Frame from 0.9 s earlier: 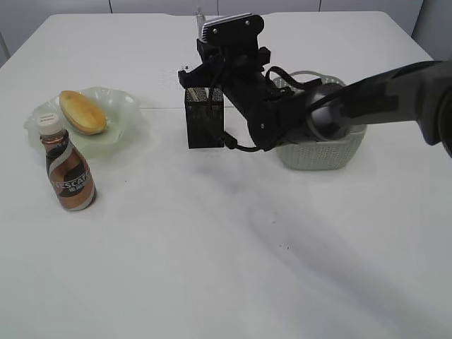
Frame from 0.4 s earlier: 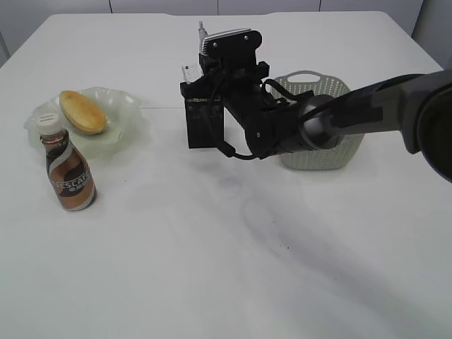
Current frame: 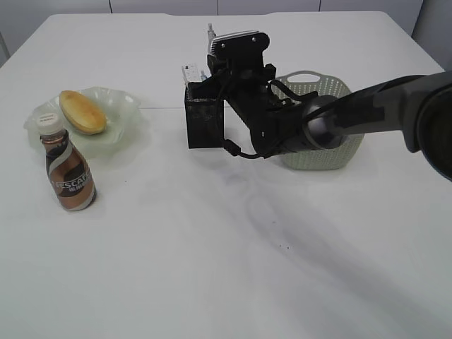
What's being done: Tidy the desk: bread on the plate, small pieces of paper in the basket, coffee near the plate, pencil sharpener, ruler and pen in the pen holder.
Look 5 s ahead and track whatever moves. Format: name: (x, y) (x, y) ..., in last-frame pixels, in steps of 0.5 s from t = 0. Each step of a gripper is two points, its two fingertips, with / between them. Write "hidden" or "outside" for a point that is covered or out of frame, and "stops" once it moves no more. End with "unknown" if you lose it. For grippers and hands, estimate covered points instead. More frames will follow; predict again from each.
light blue and white pen: (212, 64) (212, 67) (211, 80) (210, 93) (209, 103) stops
robot's right gripper: (211, 62)/(216, 61) (211, 62)/(215, 61) (208, 67)/(214, 66) (200, 73)/(216, 68) (198, 56)/(215, 52) (216, 6)/(238, 2) outside (302, 35)/(336, 30) outside outside outside

